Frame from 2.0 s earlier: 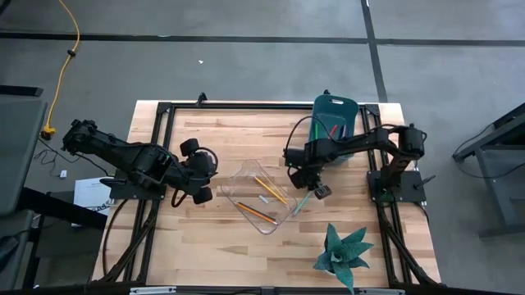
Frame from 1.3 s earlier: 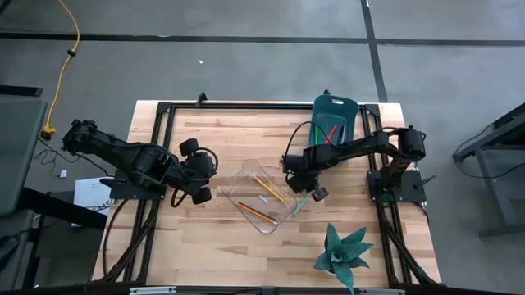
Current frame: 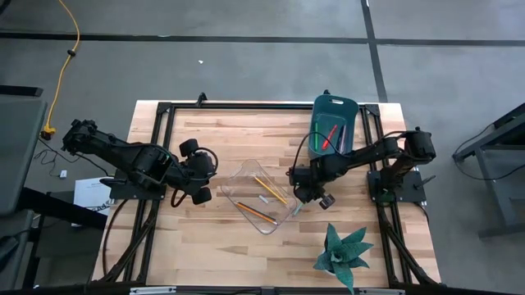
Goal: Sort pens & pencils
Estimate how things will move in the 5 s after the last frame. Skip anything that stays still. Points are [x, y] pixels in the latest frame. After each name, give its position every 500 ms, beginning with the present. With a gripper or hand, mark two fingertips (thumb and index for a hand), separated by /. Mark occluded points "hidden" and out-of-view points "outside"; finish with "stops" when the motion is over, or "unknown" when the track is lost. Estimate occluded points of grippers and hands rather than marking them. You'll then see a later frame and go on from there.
robot's right gripper: [308, 195]/[306, 192] [309, 189]/[306, 186] [314, 190]/[312, 187] [311, 192]/[309, 189] [312, 193]/[309, 190] [311, 194]/[308, 191] [311, 194]/[309, 191] [311, 194]/[310, 193] [313, 195]/[313, 195] [315, 200]/[315, 200] [320, 202]/[319, 202]

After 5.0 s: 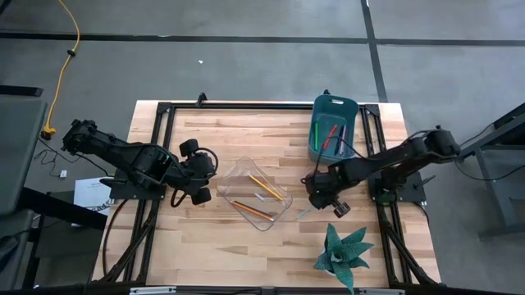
light teal pencil: [309, 209] [313, 208] [316, 200] [301, 190] [286, 181] [266, 169] [250, 167] [245, 169] [242, 172] [241, 175] [245, 179]
robot's left gripper: [214, 167]/[215, 173] [215, 166]/[216, 172] [216, 165]/[218, 171] [217, 166]/[219, 171] [217, 166]/[219, 172] [207, 160]/[209, 166] [194, 145]/[196, 151] [188, 149]/[188, 157] [179, 154]/[177, 162] [172, 159]/[171, 167] [174, 160]/[173, 167]
robot's right gripper: [319, 202]/[319, 202] [325, 200]/[325, 200] [325, 197]/[325, 197] [318, 191]/[318, 191] [297, 178]/[297, 178] [276, 173]/[276, 173] [262, 166]/[262, 166] [256, 184]/[256, 184] [250, 185]/[250, 185] [252, 187]/[252, 187] [259, 192]/[259, 192]

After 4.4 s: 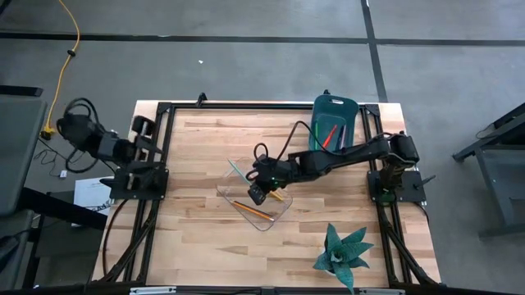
light teal pencil: [240, 174] [244, 178] [248, 182] [252, 187] stops
robot's left gripper: [169, 156]/[167, 164] [175, 161]/[173, 168] [181, 160]/[181, 161] [192, 170]/[192, 171] [196, 173]/[196, 173] stops
robot's right gripper: [252, 186]/[252, 186] [258, 191]/[258, 191] [263, 195]/[263, 195] [261, 199]/[261, 198] [256, 200]/[259, 197] [240, 159]/[241, 154] [301, 156]/[301, 149] [307, 169]/[307, 164] [314, 155]/[314, 151] [317, 163]/[317, 159] [317, 170]/[317, 165]

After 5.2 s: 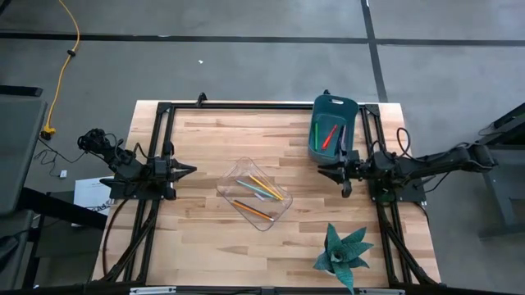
robot's right gripper: [317, 170]/[317, 167] [319, 173]/[319, 170] [318, 175]/[318, 174] [318, 177]/[318, 177] [318, 176]/[318, 176] [319, 178]/[319, 178] [319, 177]/[319, 177] [318, 177]/[318, 177] [322, 175]/[322, 175] [331, 173]/[331, 173] [328, 175]/[328, 175]

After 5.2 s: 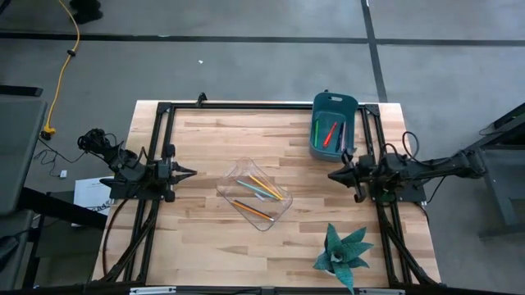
human hand: outside outside outside outside outside outside outside outside [0, 251]/[13, 247] [0, 244]/[14, 239] [1, 240]/[15, 237]
robot's left gripper: [198, 173]/[198, 174] [198, 174]/[198, 174] [198, 174]/[198, 174] [199, 179]/[199, 180] [199, 186]/[199, 187] [206, 181]/[205, 182] [208, 169]/[208, 170] stops

